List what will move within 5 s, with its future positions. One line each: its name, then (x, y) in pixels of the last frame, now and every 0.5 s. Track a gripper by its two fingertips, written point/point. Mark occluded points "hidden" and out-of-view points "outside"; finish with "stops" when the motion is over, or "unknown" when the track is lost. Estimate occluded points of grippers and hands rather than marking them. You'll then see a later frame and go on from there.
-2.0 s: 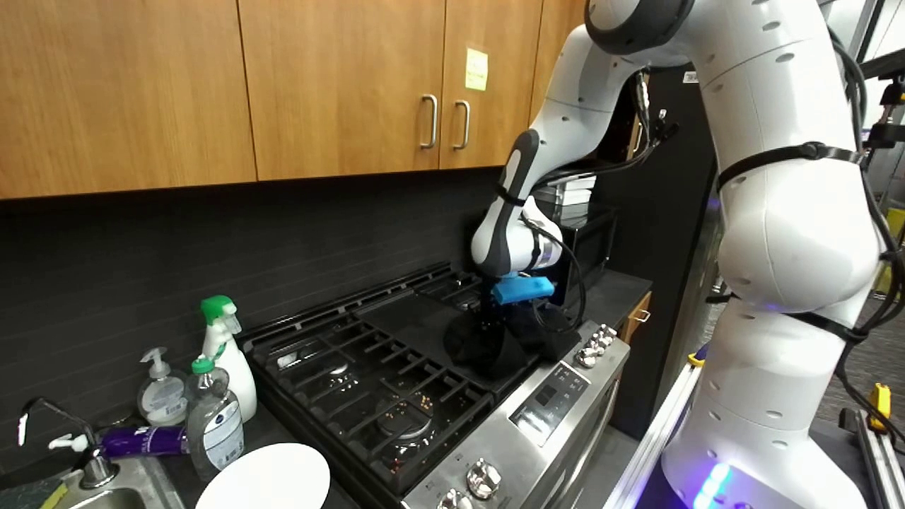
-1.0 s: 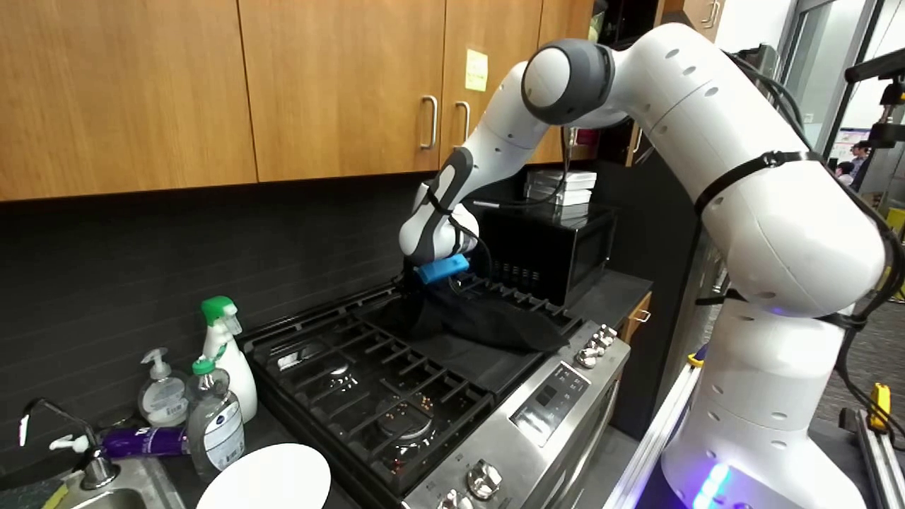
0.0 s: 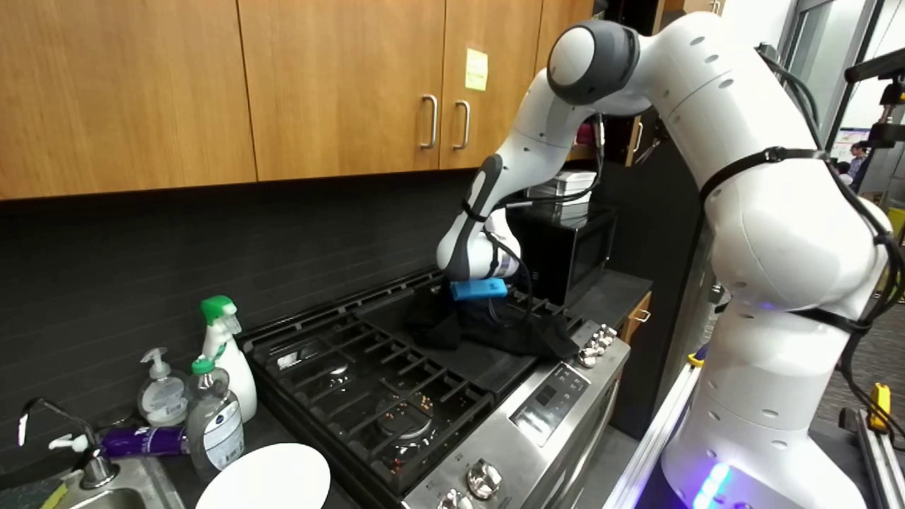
black cloth: (488, 328) (504, 340) (511, 342) (495, 329) (476, 322) (463, 320) (476, 324) (491, 333) (506, 342) stops
gripper: (444, 314)/(440, 315) (477, 334)/(472, 334) (486, 338)/(481, 338) (436, 315)/(432, 316) (407, 313)/(403, 315) (396, 311)/(392, 312) (417, 312)/(413, 313) (448, 320)/(443, 321) (480, 337)/(475, 337) (507, 349)/(502, 349) (472, 335)/(468, 336)

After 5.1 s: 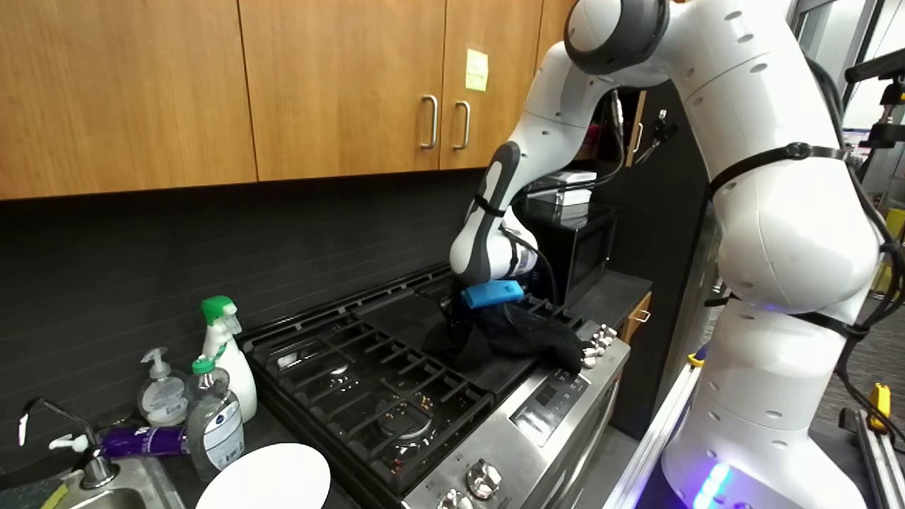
black cloth: (506, 335) (491, 328) (468, 322) (475, 325) (483, 328) (497, 335) (512, 343) stops
gripper: (458, 331)/(453, 332) (424, 323)/(420, 324) (396, 314)/(392, 316) (398, 312)/(394, 313) (431, 317)/(427, 318) (462, 329)/(458, 330) (488, 347)/(483, 347) (489, 346)/(484, 346) (489, 346)/(484, 346) (498, 344)/(479, 344) (508, 322)/(476, 325)

